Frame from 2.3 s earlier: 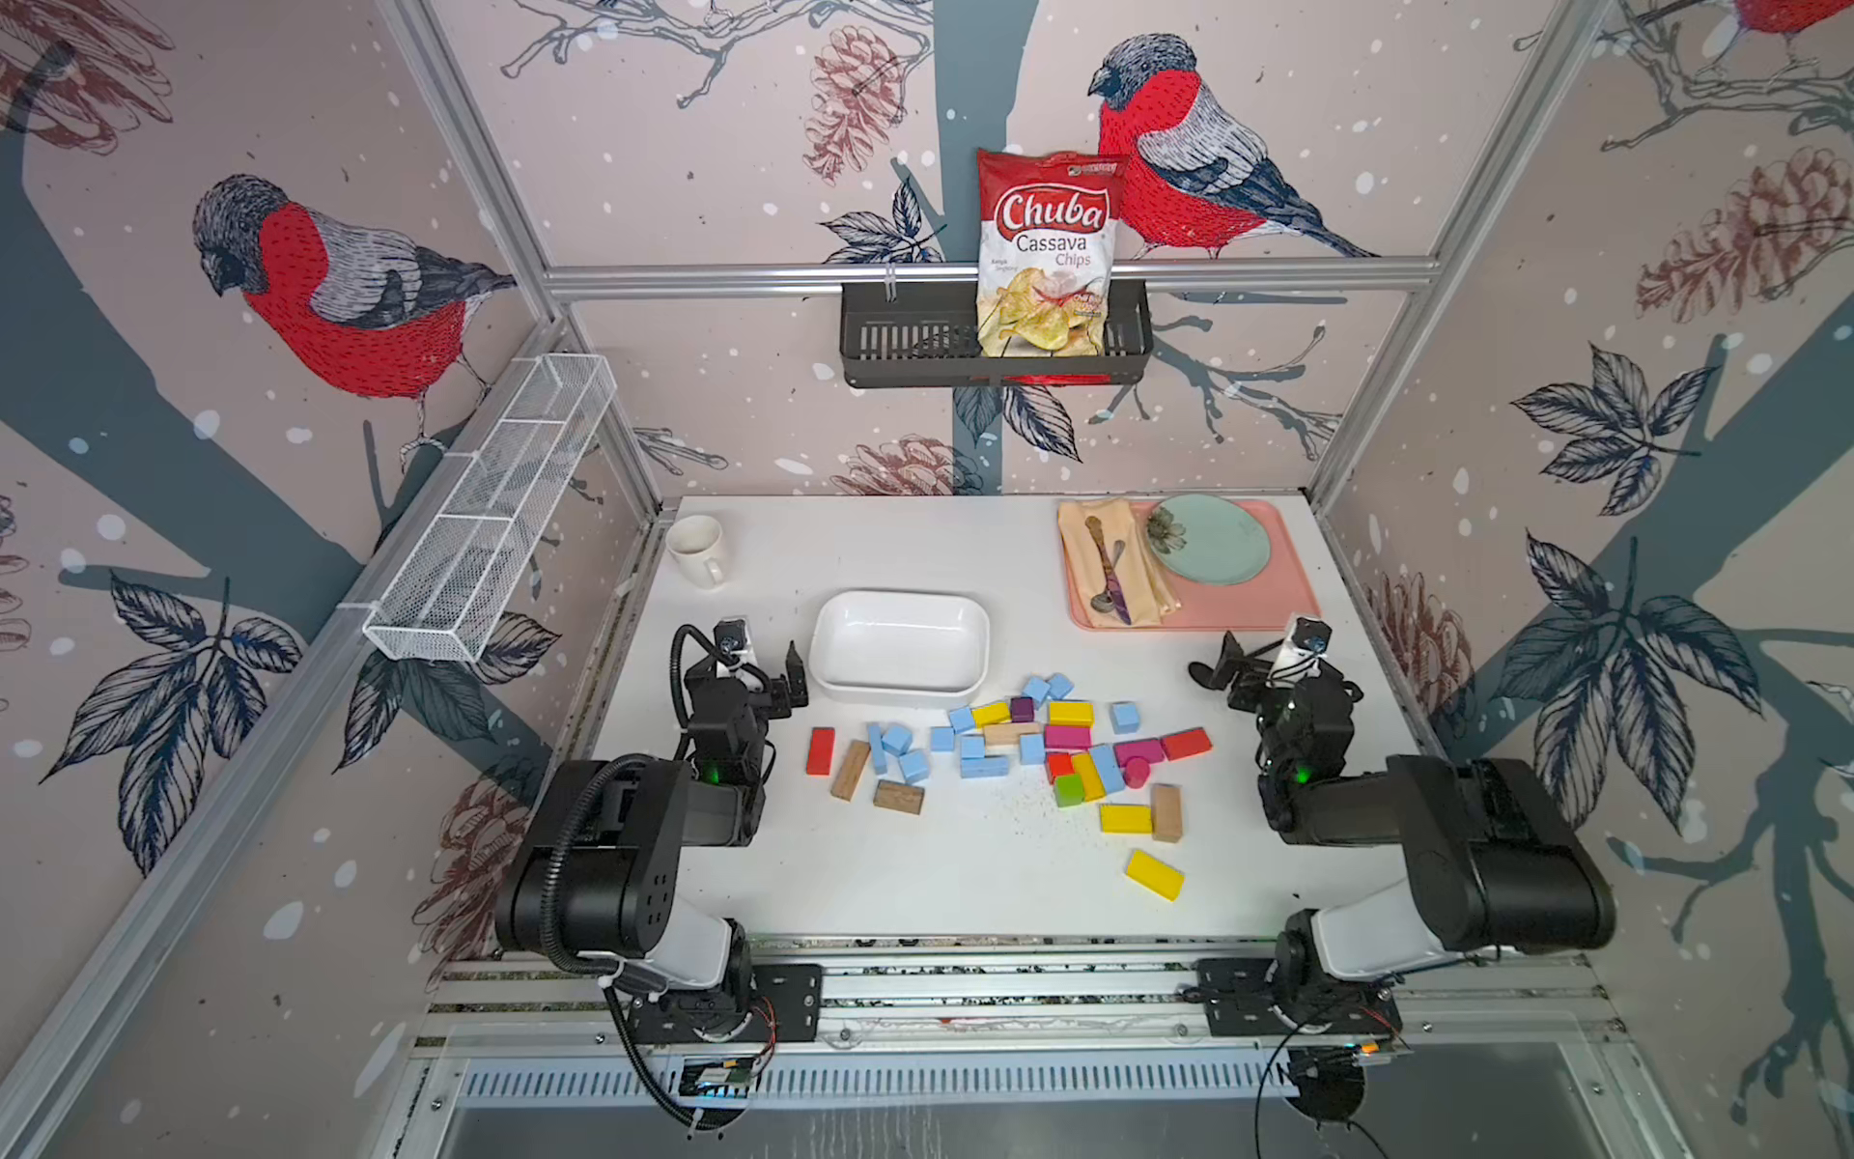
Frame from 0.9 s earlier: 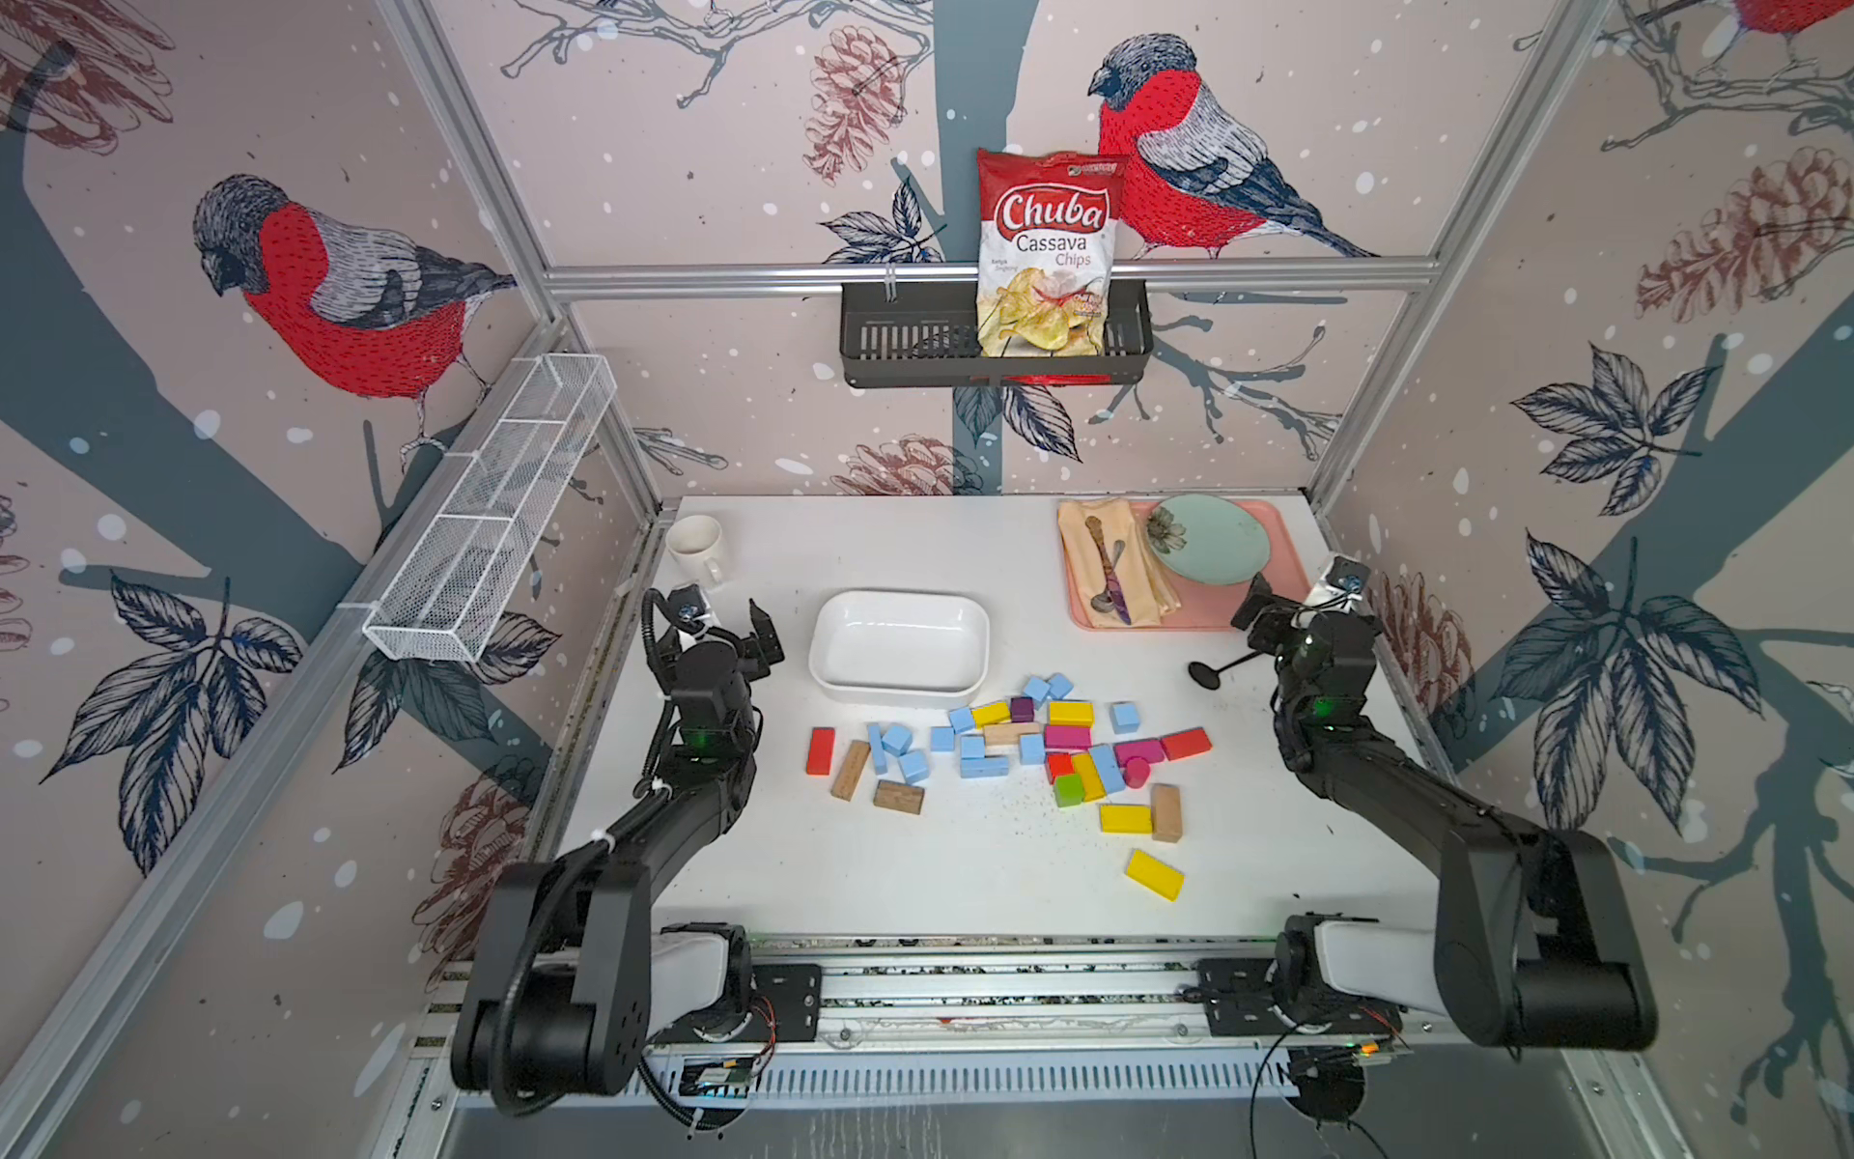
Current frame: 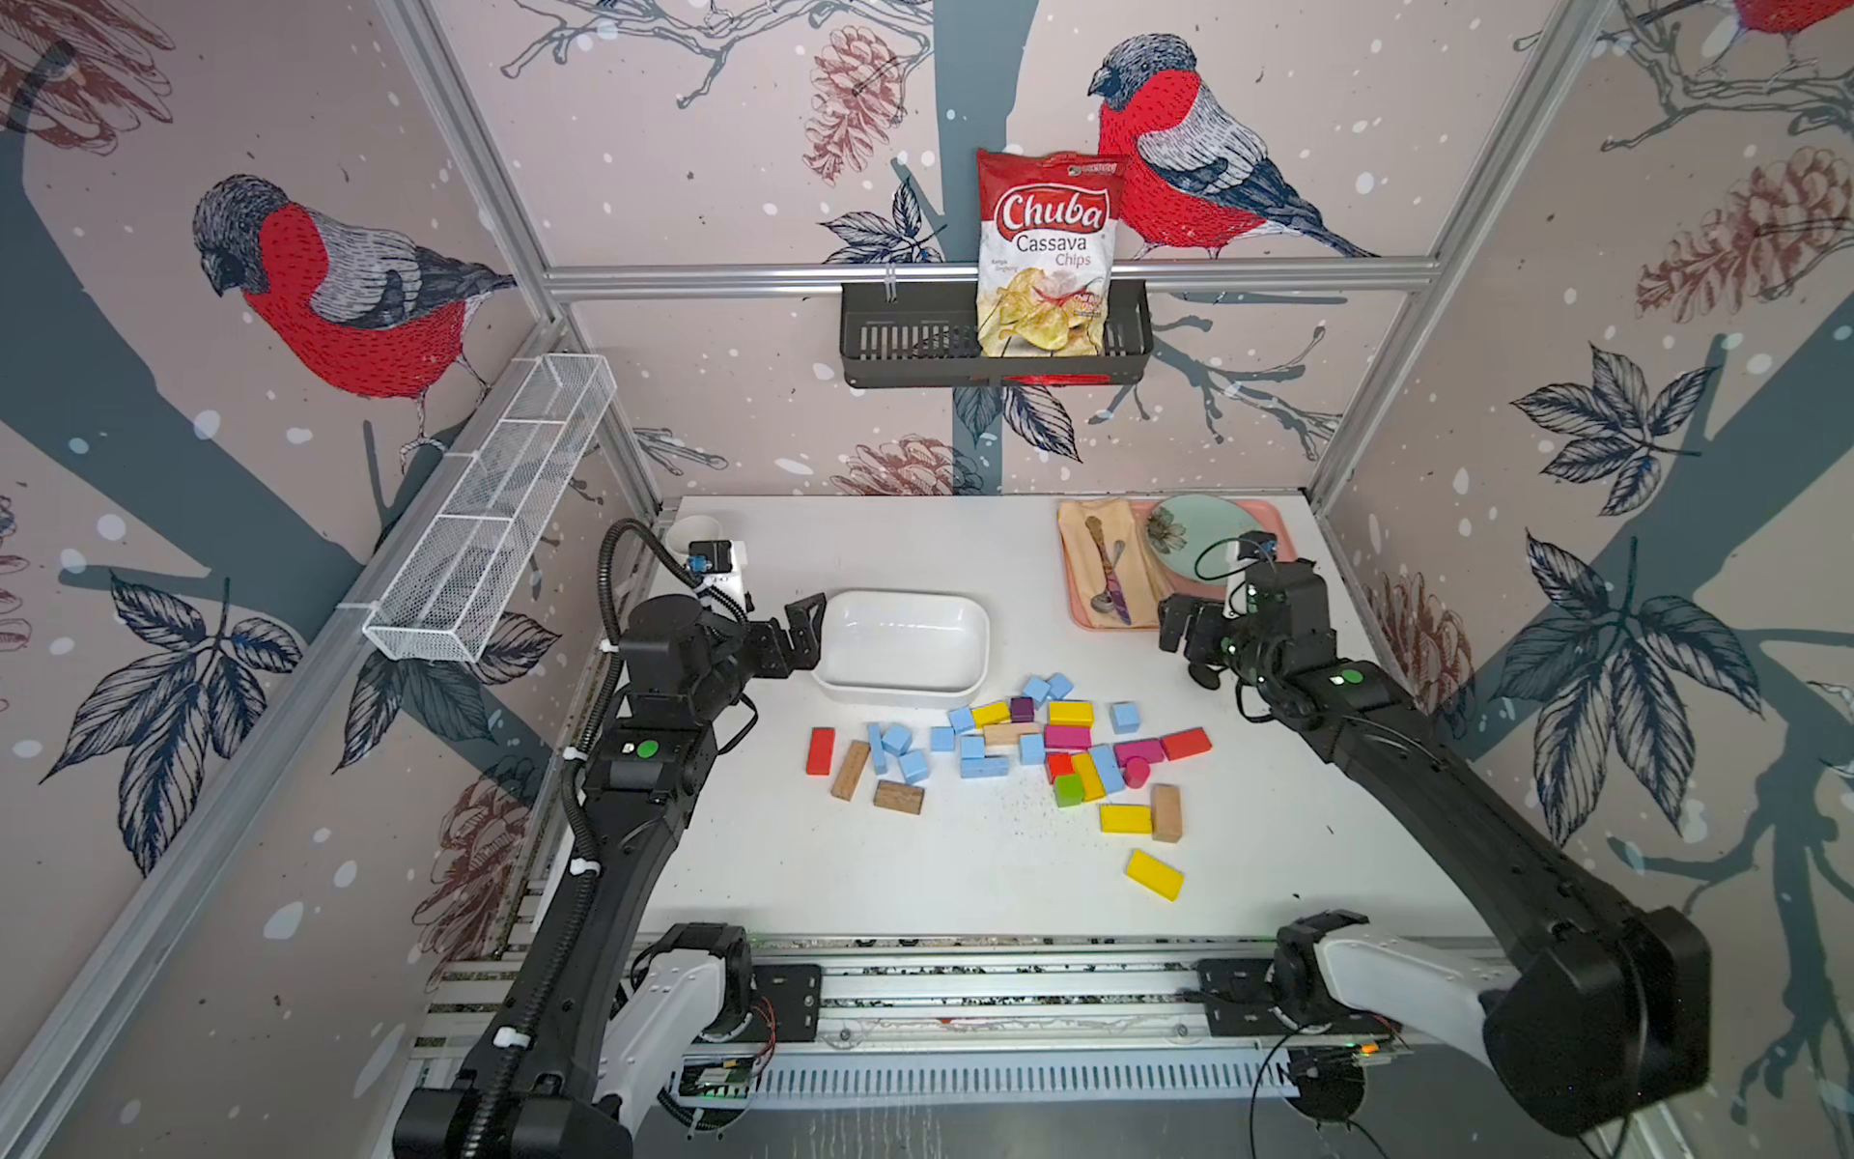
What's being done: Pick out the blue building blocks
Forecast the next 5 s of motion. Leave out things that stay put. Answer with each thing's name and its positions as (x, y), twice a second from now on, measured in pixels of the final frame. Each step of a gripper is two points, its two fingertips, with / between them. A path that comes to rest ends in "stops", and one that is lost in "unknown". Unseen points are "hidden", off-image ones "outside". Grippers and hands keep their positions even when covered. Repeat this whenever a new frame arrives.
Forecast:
white rectangular tray: (898, 643) (898, 643) (898, 643) (898, 643) (898, 643) (898, 643) (898, 643) (898, 643) (905, 642) (929, 639) (973, 635)
robot's left gripper: (752, 597)/(823, 598) (786, 631)/(851, 639) (787, 633)/(852, 643) (787, 635)/(852, 644) (787, 636)/(851, 645) (782, 636)/(848, 644) (775, 659)/(839, 649) (760, 666)/(818, 638) (790, 653)/(843, 626) (845, 654)/(893, 630) (889, 651)/(932, 628)
robot's right gripper: (1162, 605)/(1235, 616) (1110, 677)/(1181, 678) (1107, 696)/(1165, 697) (1109, 714)/(1149, 712) (1111, 716)/(1136, 715) (1110, 706)/(1132, 705) (1105, 663)/(1127, 663) (1092, 653)/(1114, 654) (1094, 663)/(1116, 664) (1086, 665)/(1108, 667) (1065, 649)/(1086, 653)

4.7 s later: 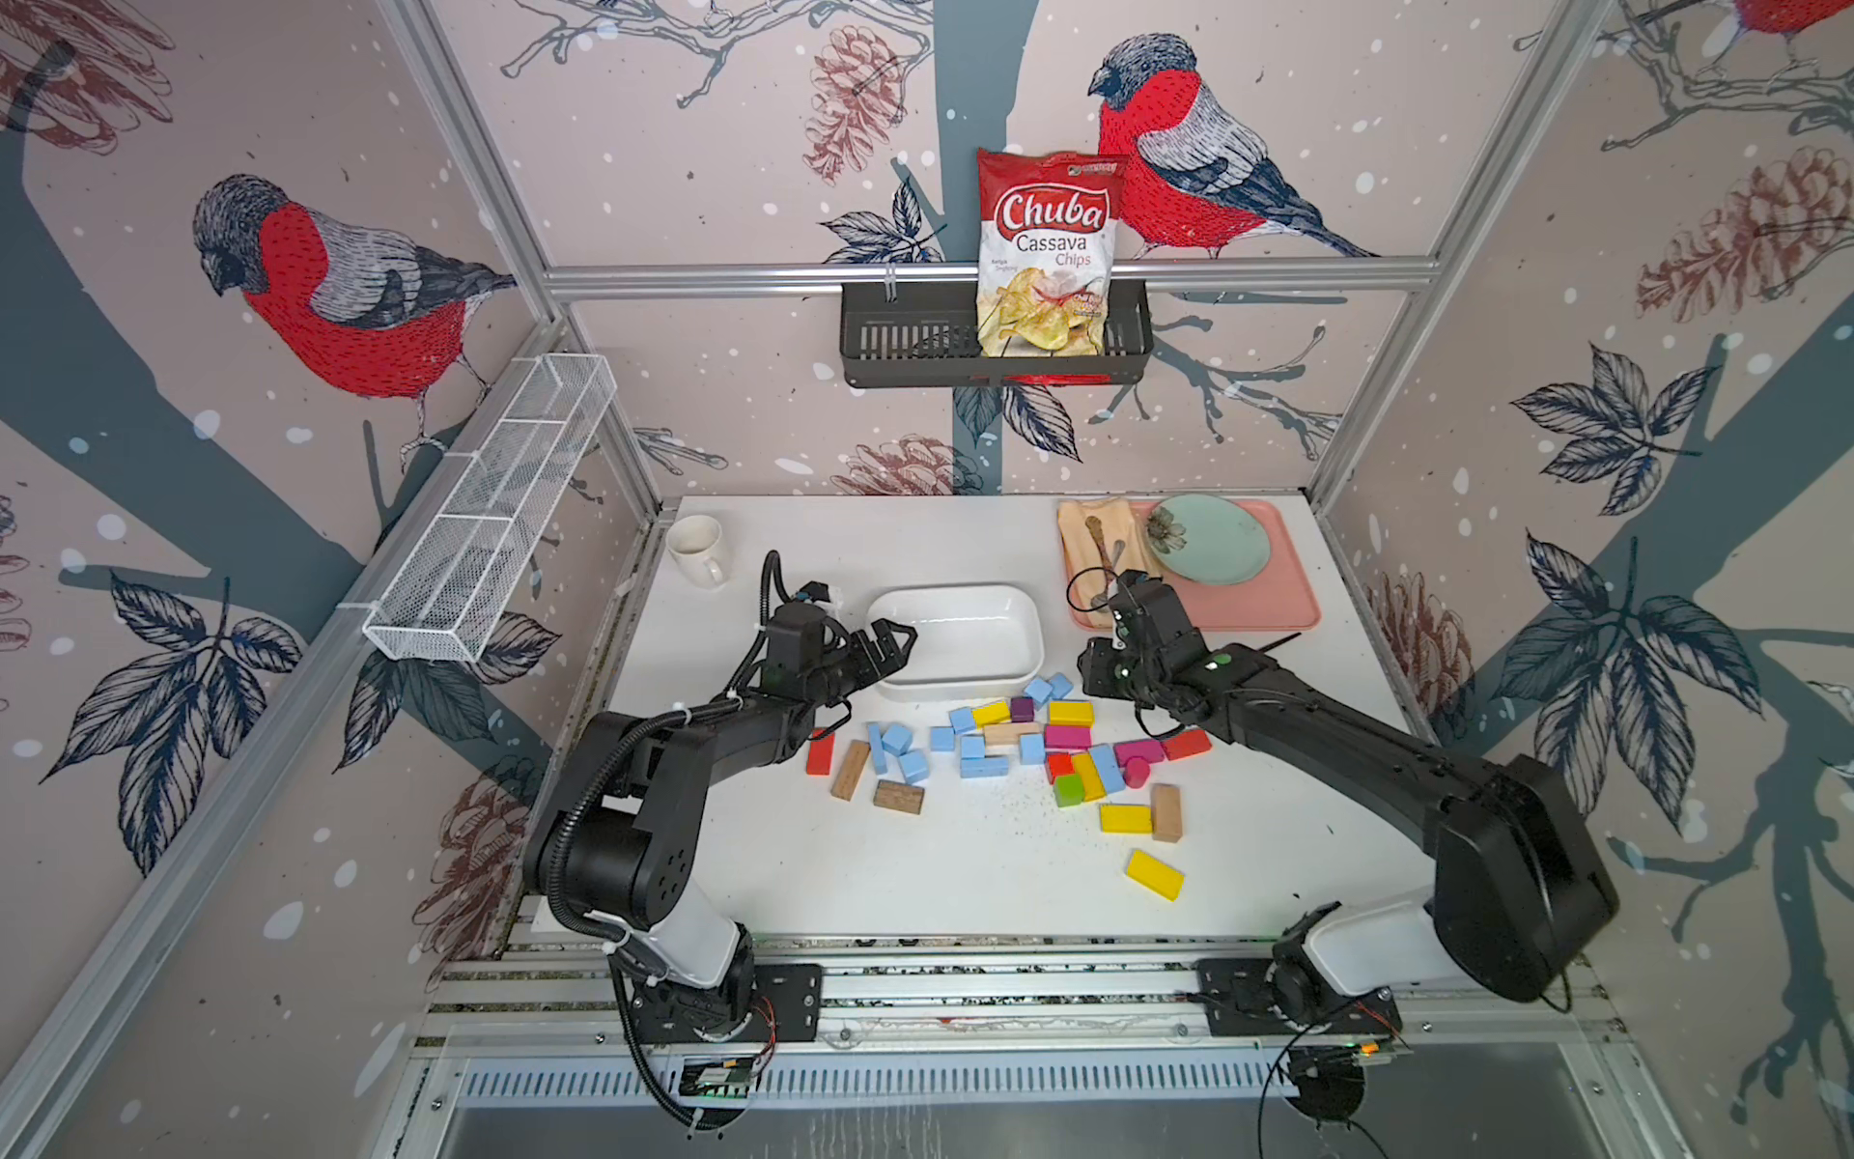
robot's left gripper: (871, 658)/(915, 634) (873, 628)/(920, 608) (809, 637)/(869, 624) (798, 650)/(859, 636) (802, 651)/(862, 636) (804, 653)/(864, 637) (808, 658)/(867, 643) (839, 689)/(900, 683) (873, 735)/(936, 738) (886, 763)/(937, 753) (889, 777)/(932, 765)
robot's right gripper: (1080, 662)/(1101, 665) (1040, 631)/(1062, 634) (970, 613)/(991, 613) (920, 607)/(940, 607) (908, 619)/(927, 620) (898, 621)/(928, 625) (923, 570)/(970, 577) (1009, 567)/(1076, 572) (1043, 626)/(1110, 617) stops

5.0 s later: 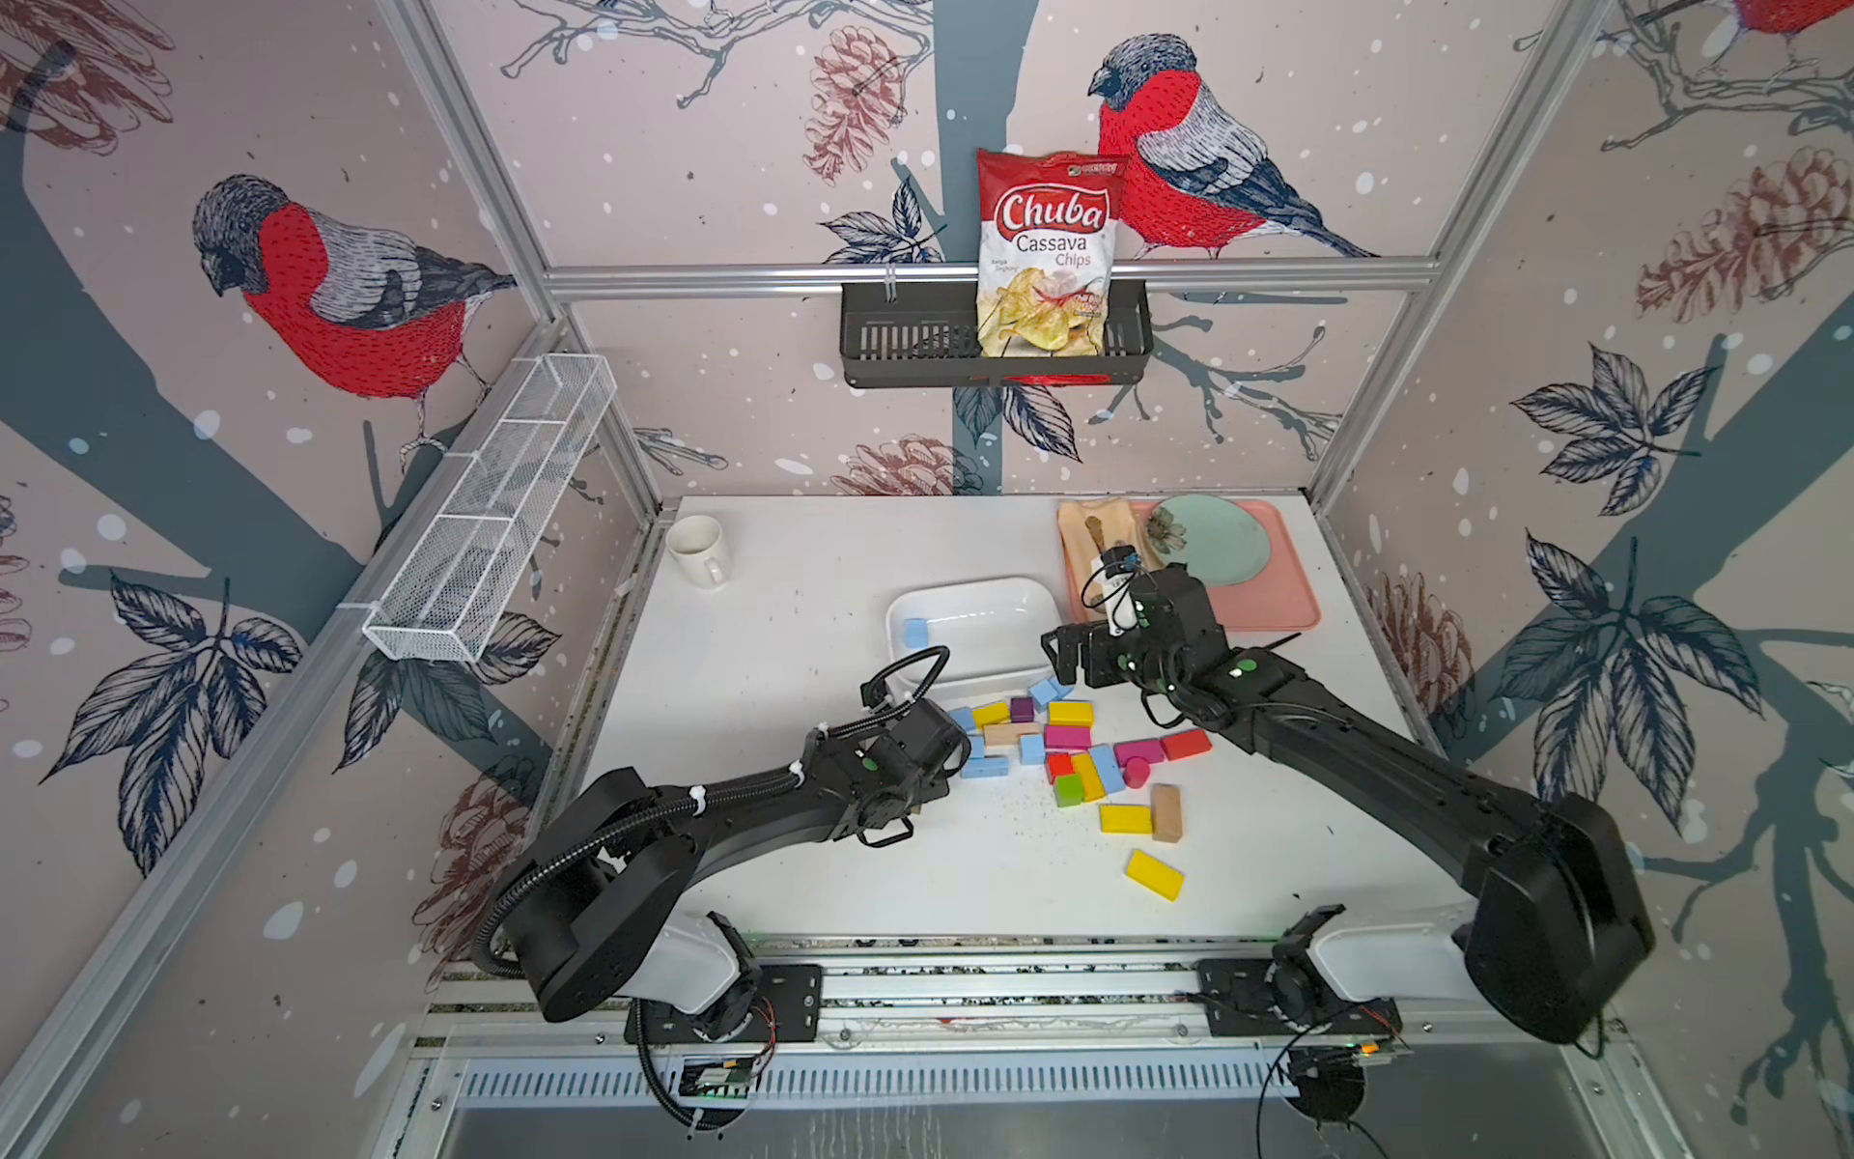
robot's left gripper: (889, 777)/(932, 765) (889, 768)/(923, 760) (897, 764)/(917, 760) (893, 742)/(916, 736) (888, 643)/(912, 637) (945, 590)/(966, 588) (946, 602)/(966, 601) (938, 615)/(958, 614) (934, 616)/(954, 615) (926, 606)/(963, 603) (880, 596)/(939, 589)
robot's right gripper: (1044, 640)/(1109, 629) (1049, 645)/(1114, 635) (1053, 647)/(1117, 639) (1057, 648)/(1121, 640) (1060, 645)/(1125, 638) (1083, 649)/(1149, 645) (1094, 658)/(1162, 657) (1094, 660)/(1161, 659) (1095, 663)/(1162, 662) (1095, 664)/(1162, 663) (1079, 665)/(1144, 662)

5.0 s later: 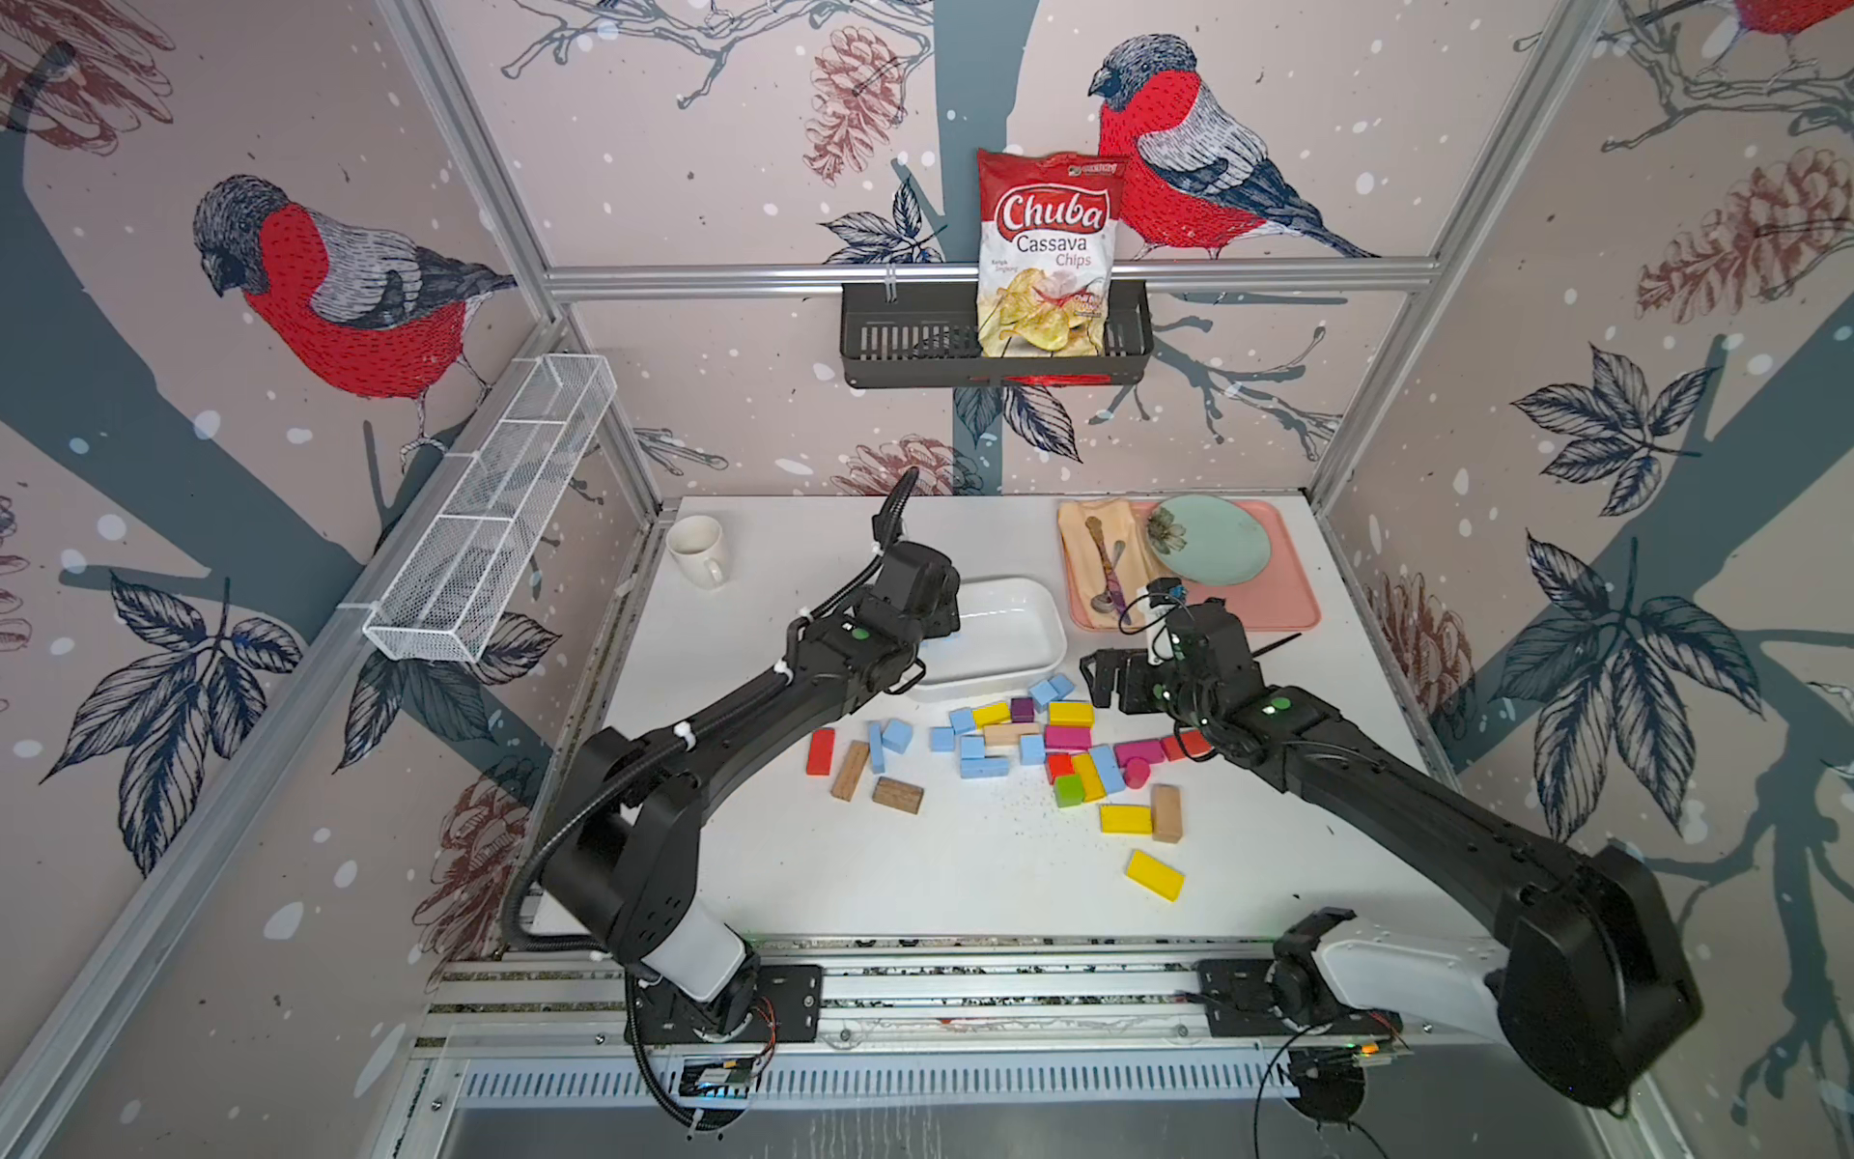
robot's left gripper: (885, 594)/(942, 586) (832, 632)/(905, 623) (826, 632)/(899, 623) (826, 634)/(899, 625) (827, 636)/(899, 628) (827, 639)/(899, 630) (825, 639)/(898, 630) (816, 643)/(889, 633) stops
robot's right gripper: (1082, 664)/(1147, 661) (1014, 705)/(1080, 692) (945, 758)/(1015, 750) (952, 768)/(1021, 761) (960, 765)/(1014, 760) (964, 764)/(1008, 760) (965, 733)/(1010, 730) (972, 636)/(1015, 635) (928, 628)/(968, 624) (914, 643)/(953, 639) (898, 643)/(949, 637)

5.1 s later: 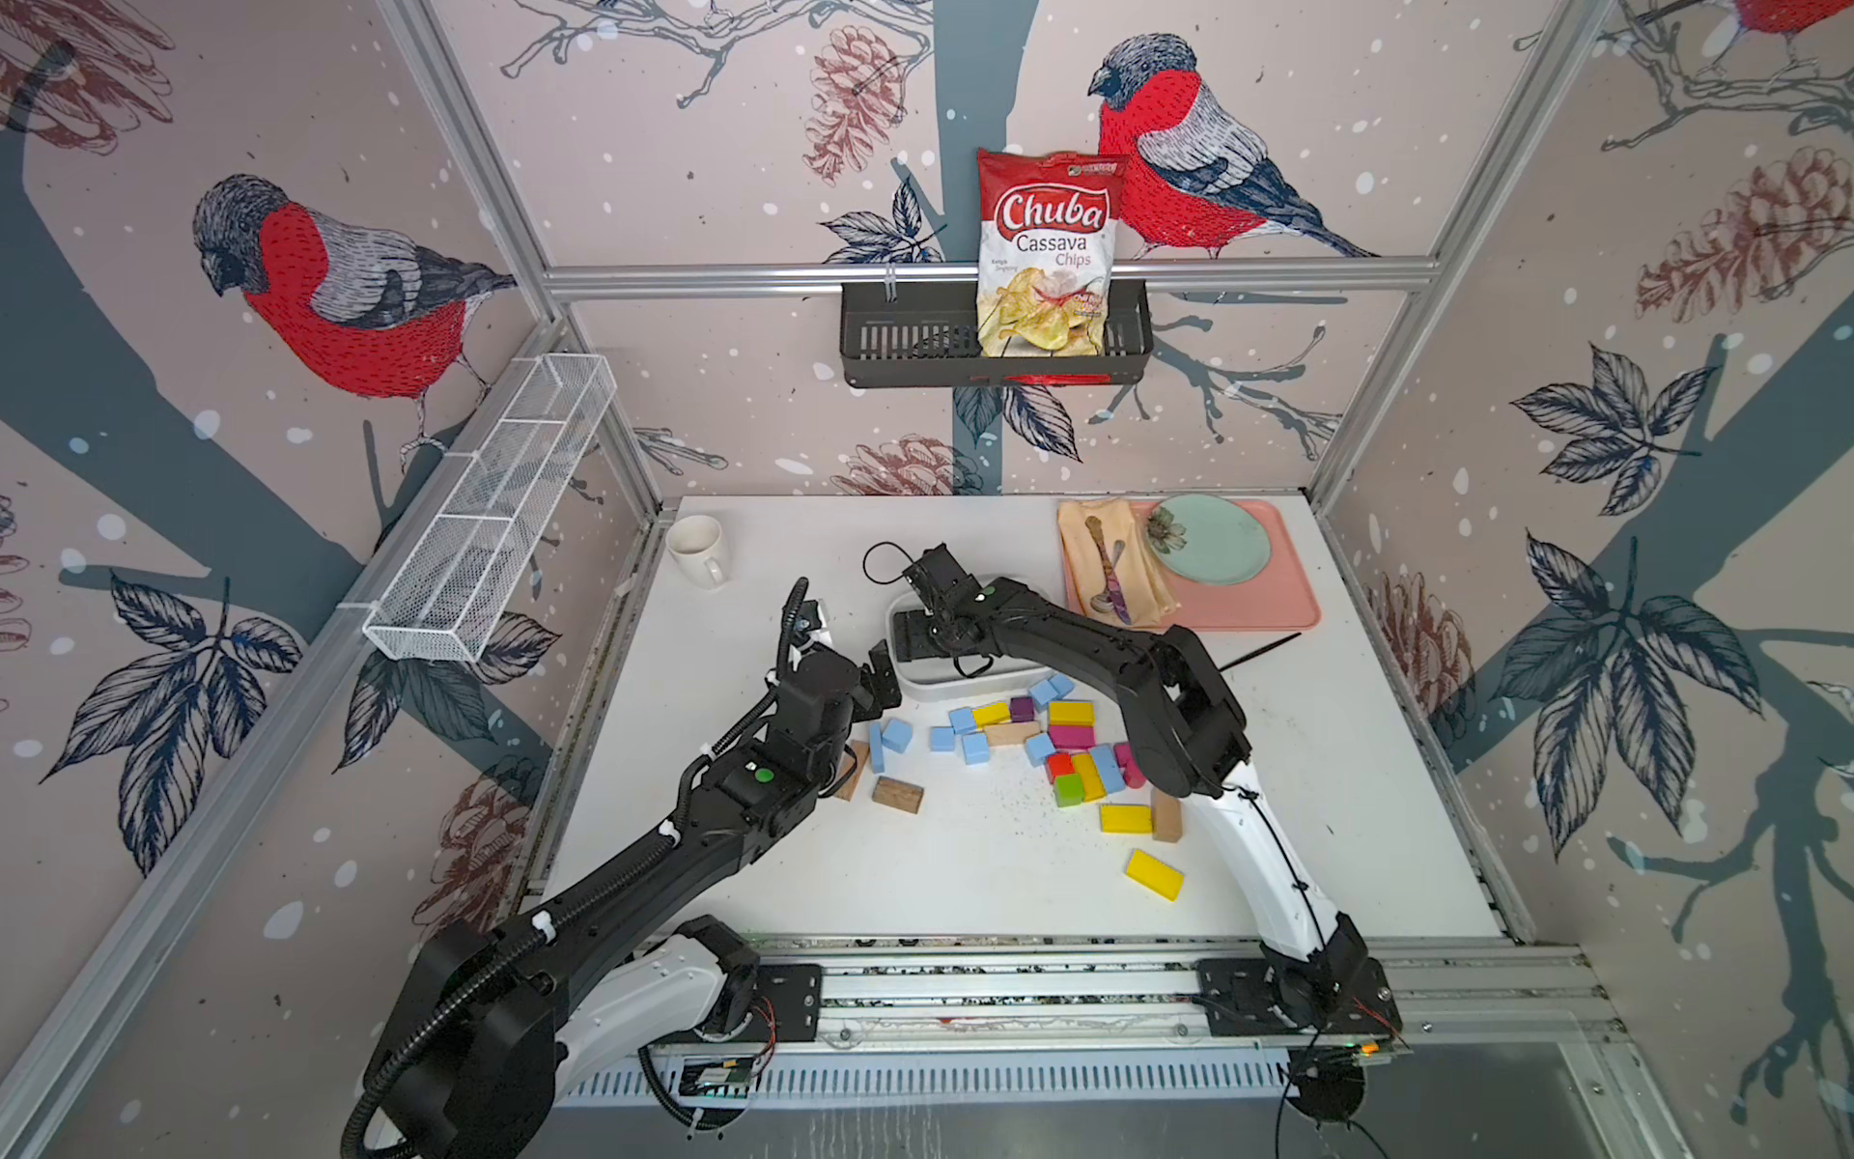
robot's left gripper: (812, 657)/(883, 645) (816, 676)/(885, 661) (832, 731)/(883, 719) (859, 750)/(892, 744) (871, 749)/(879, 747) (866, 731)/(877, 729) (852, 680)/(862, 677) (879, 622)/(890, 620) (936, 606)/(946, 604) (968, 603)/(977, 602) (970, 619)/(979, 618)
robot's right gripper: (896, 642)/(948, 637) (901, 606)/(965, 603) (964, 621)/(1031, 618) (991, 637)/(1057, 635) (1000, 643)/(1066, 642) (999, 644)/(1065, 642) (1001, 645)/(1067, 644) (1020, 641)/(1087, 642) (1060, 648)/(1128, 654) (1075, 652)/(1143, 661) (1082, 655)/(1149, 666)

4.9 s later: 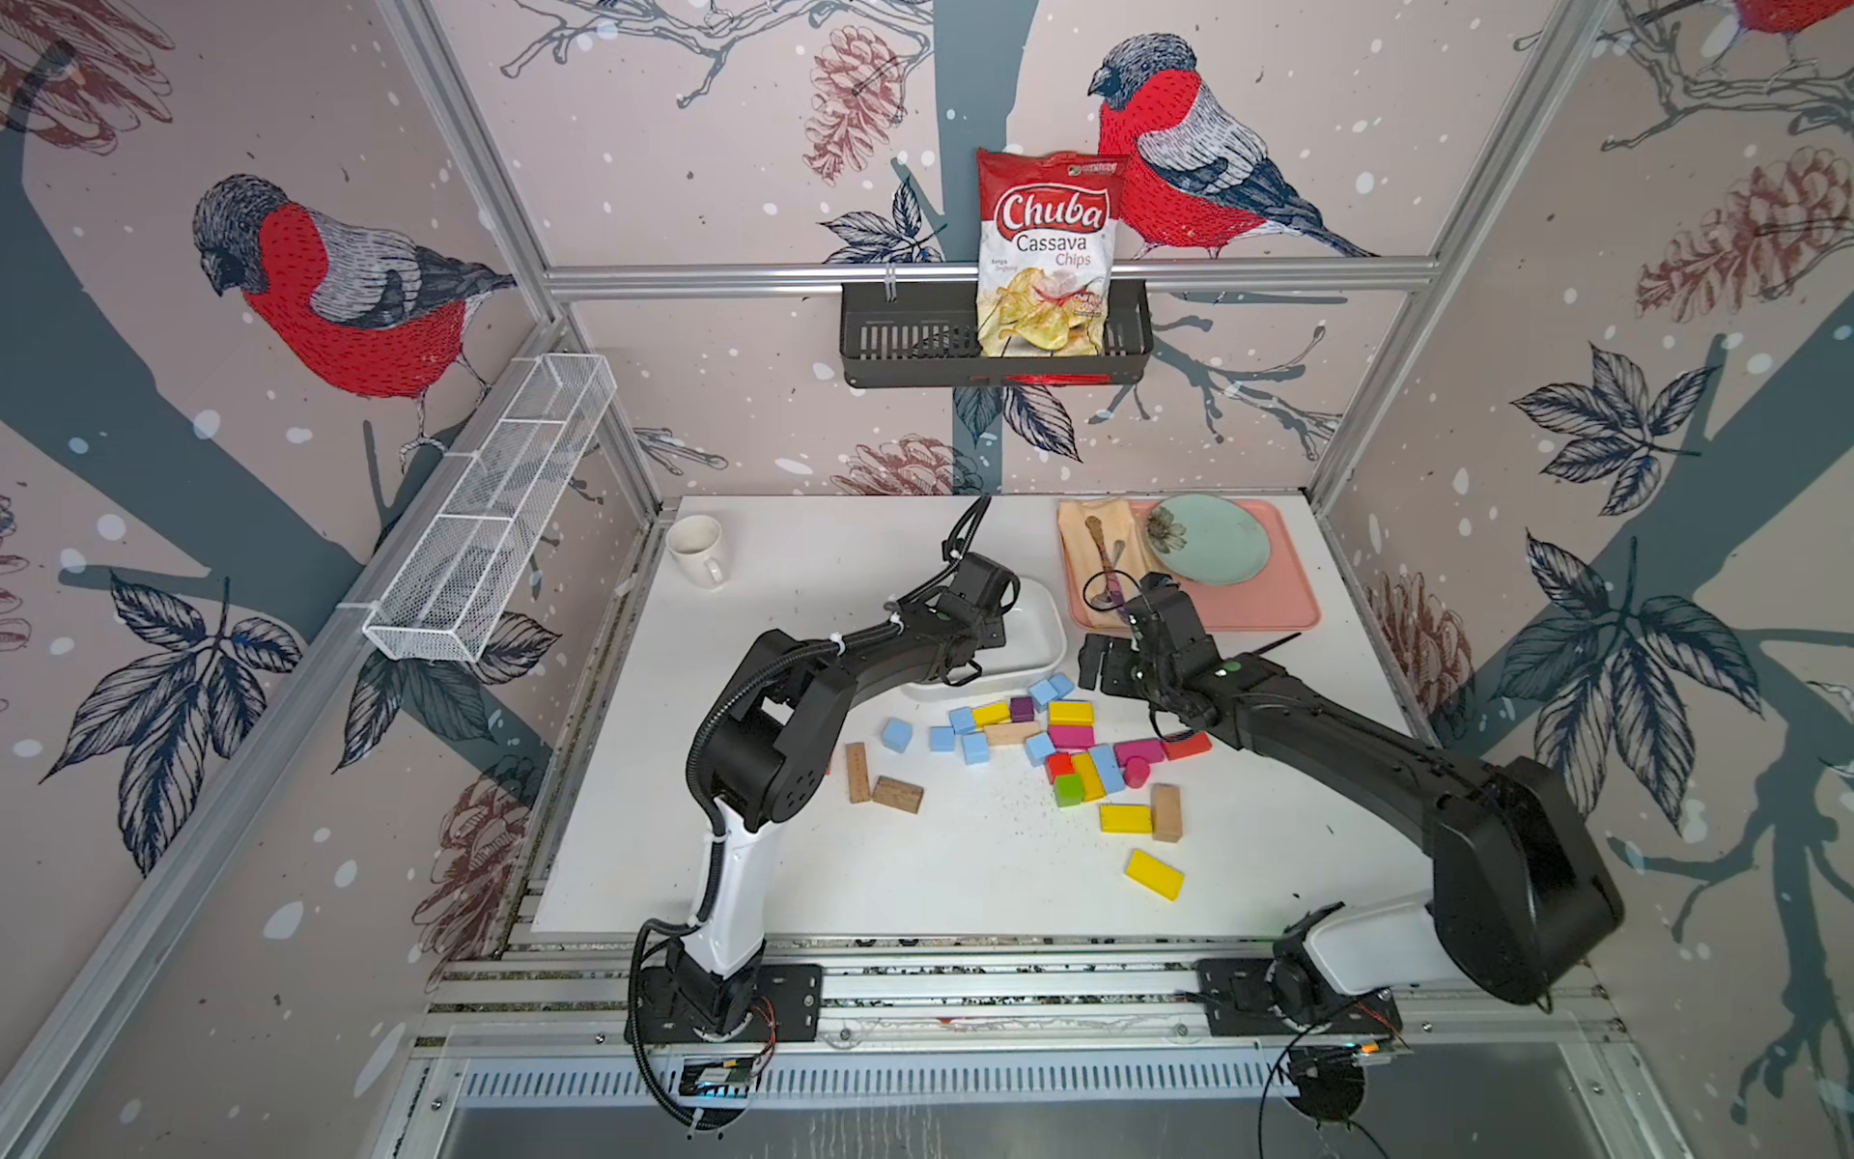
robot's left gripper: (970, 618)/(979, 617) (959, 613)/(991, 609) (919, 598)/(970, 592) (838, 633)/(908, 619) (788, 650)/(858, 628) (780, 662)/(849, 637) (778, 667)/(847, 642) (778, 670)/(847, 644) (775, 666)/(844, 640) (793, 661)/(860, 641) (811, 657)/(877, 643)
robot's right gripper: (1082, 655)/(1150, 665) (1083, 658)/(1150, 668) (1078, 656)/(1144, 666) (985, 685)/(1051, 672) (911, 740)/(967, 706) (886, 750)/(928, 714) (882, 745)/(907, 720) (886, 741)/(901, 726) (888, 702)/(905, 689) (965, 605)/(984, 600) (987, 602)/(1006, 599)

